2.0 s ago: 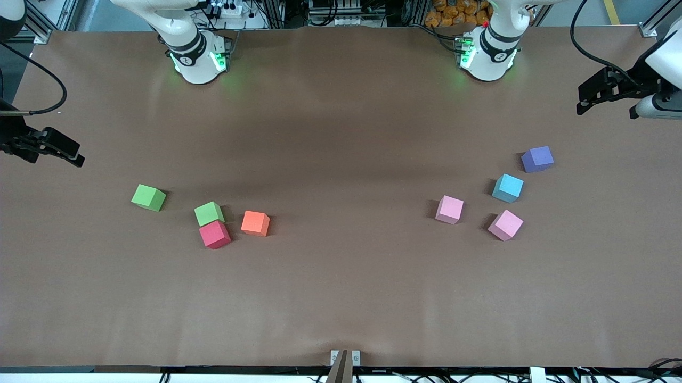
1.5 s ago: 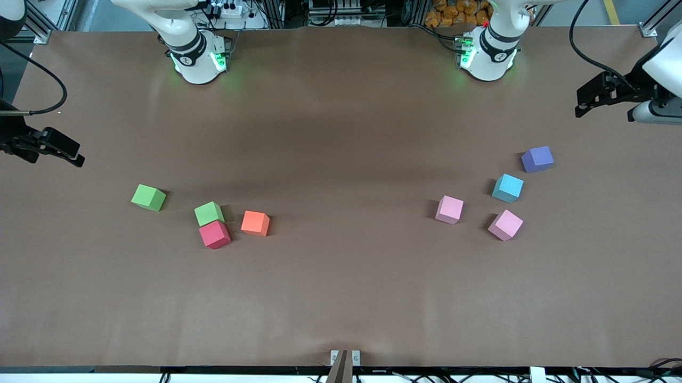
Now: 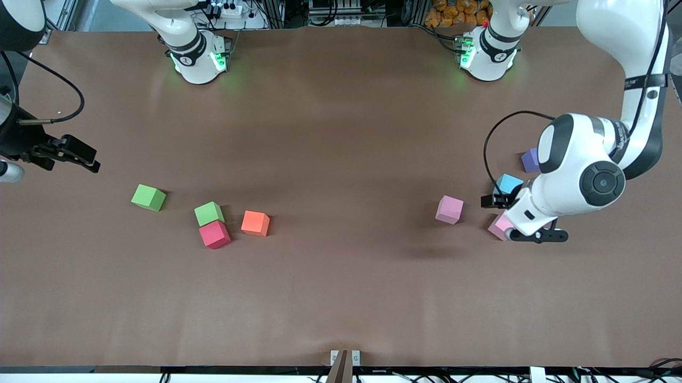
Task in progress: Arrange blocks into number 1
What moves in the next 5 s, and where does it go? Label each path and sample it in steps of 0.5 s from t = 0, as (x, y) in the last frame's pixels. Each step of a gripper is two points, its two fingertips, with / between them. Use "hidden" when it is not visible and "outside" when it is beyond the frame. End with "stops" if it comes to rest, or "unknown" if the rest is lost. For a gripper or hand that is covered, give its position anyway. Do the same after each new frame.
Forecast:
pink block: (505, 224) (505, 224) (505, 224) (505, 225) (507, 226) (508, 227) (509, 228) hidden hidden (344, 122) (340, 125)
robot's left gripper: (487, 206)/(520, 206) (496, 223)/(525, 215) (495, 226)/(518, 212) (497, 227)/(516, 209) (495, 230)/(513, 212) (501, 230)/(515, 218) (502, 231)/(518, 220) (450, 202)/(469, 195) (383, 159)/(403, 156) (341, 124)/(359, 123) (331, 125)/(349, 126)
robot's right gripper: (55, 167)/(97, 169) (64, 182)/(105, 184) (78, 195)/(117, 196) (111, 218)/(150, 211) (168, 235)/(200, 227) (180, 234)/(210, 226) (192, 241)/(221, 232) (195, 245)/(223, 235) (198, 245)/(226, 235) (199, 245)/(227, 235) (202, 241)/(228, 232)

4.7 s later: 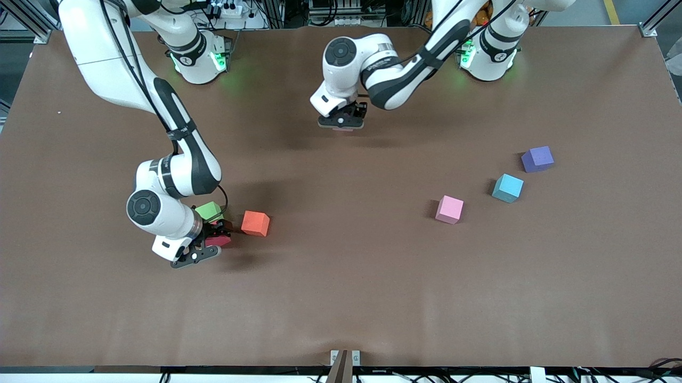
pink block: (344, 122) (338, 127) (330, 128) (330, 126) (330, 125) (330, 124) (330, 124) hidden hidden hidden hidden
red block: (216, 234) (217, 235) (218, 235) (223, 236) (229, 237) (284, 208) (317, 174) (331, 154) (331, 148) stops
robot's left gripper: (334, 120)/(352, 120) (330, 127)/(347, 127) (321, 128)/(338, 128) (314, 127)/(340, 127) (340, 164)/(368, 158) (392, 200)/(421, 193) (435, 215)/(467, 216) (439, 211)/(468, 219) (432, 208)/(460, 216) (434, 208)/(461, 216) (438, 210)/(456, 214)
robot's right gripper: (200, 244)/(227, 234) (203, 241)/(228, 232) (207, 240)/(225, 234) (197, 248)/(215, 242) (208, 242)/(229, 241) (279, 206)/(298, 208) (306, 172)/(325, 174) (321, 152)/(338, 153) (322, 144)/(339, 146) (322, 141)/(339, 143) (317, 139)/(343, 142)

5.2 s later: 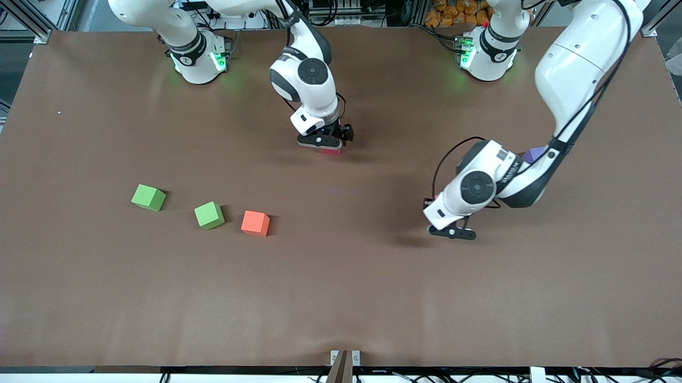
pink block: hidden hidden (365, 178) (339, 166) (331, 165) (328, 161) stops
orange block: (256, 223) (256, 223) (256, 223) (256, 223) (256, 223) (256, 223) (256, 223) (258, 224) (267, 224) (306, 204) (320, 188)
robot's left gripper: (433, 211)/(450, 213) (394, 200)/(411, 199) (350, 175)/(368, 174) (329, 167)/(346, 166) (322, 167)/(338, 167) (319, 163)/(336, 164) (316, 162)/(339, 163) (312, 172)/(340, 172) (363, 216)/(393, 208) (413, 228)/(443, 219) (459, 227)/(488, 219)
robot's right gripper: (318, 141)/(343, 143) (279, 160)/(307, 166) (215, 192)/(243, 200) (199, 218)/(229, 221) (216, 234)/(244, 238) (231, 229)/(259, 235) (237, 227)/(265, 232) (246, 226)/(268, 230) (253, 228)/(270, 231) (298, 206)/(316, 207) (311, 187)/(328, 187)

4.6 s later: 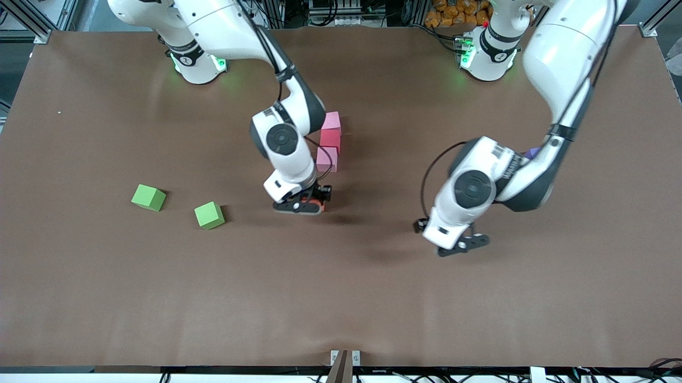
orange block: (312, 200) (322, 186) (327, 177) stops
robot's left gripper: (422, 230)/(452, 221) (466, 226)/(495, 219) (493, 209)/(523, 207) (484, 188)/(512, 197) (486, 188)/(514, 200) (497, 187)/(525, 198) (491, 184)/(517, 195) (497, 189)/(514, 196) (488, 203)/(507, 208) (433, 211)/(452, 213) (379, 206)/(398, 206)
robot's right gripper: (302, 202)/(320, 203) (312, 185)/(330, 185) (318, 179)/(336, 179) (320, 176)/(337, 176) (315, 175)/(340, 176) (281, 188)/(311, 193) (208, 223)/(239, 222) (183, 234)/(214, 225) (143, 223)/(178, 219) (95, 197)/(134, 195) (58, 176)/(99, 177)

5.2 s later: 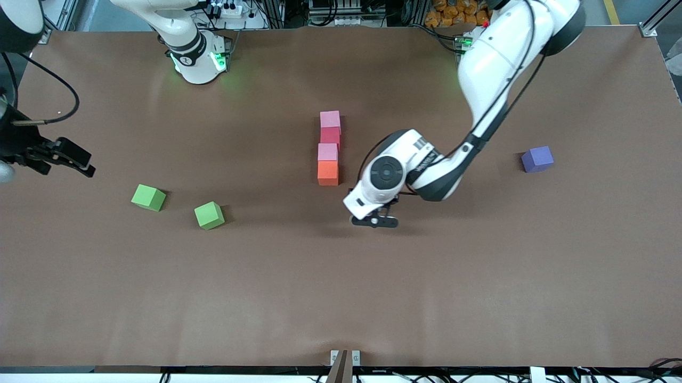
light blue block: hidden (344, 201) hidden (331, 195) (335, 199) (331, 197) (328, 192) (326, 190) stops
robot's left gripper: (360, 201)/(378, 202) (336, 198)/(353, 200) (325, 195)/(342, 196) (321, 192)/(339, 194) (325, 203)/(343, 204) (319, 201)/(337, 202) (316, 197)/(333, 198) (314, 195)/(332, 196) (313, 190)/(336, 191) stops
robot's right gripper: (50, 171)/(91, 173) (37, 168)/(81, 168) (38, 168)/(81, 168) (39, 169)/(83, 169) (39, 169)/(83, 169) (39, 169)/(82, 169) stops

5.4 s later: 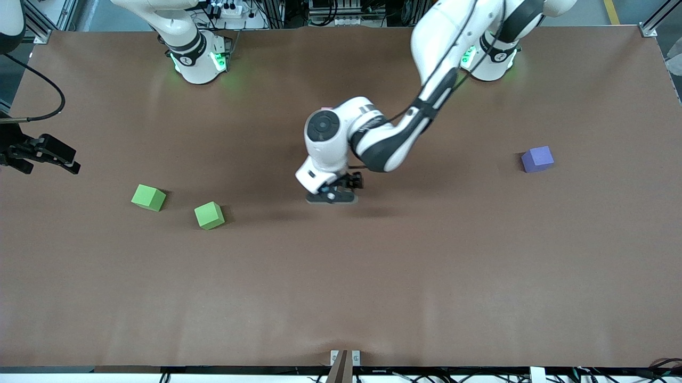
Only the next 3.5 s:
robot's left gripper: (322, 191)/(351, 191) (384, 219)/(416, 210) (461, 229)/(493, 213) (495, 188)/(528, 174) (511, 161)/(545, 149) (533, 160)/(574, 155) (550, 132)/(595, 130) (553, 123)/(600, 120)

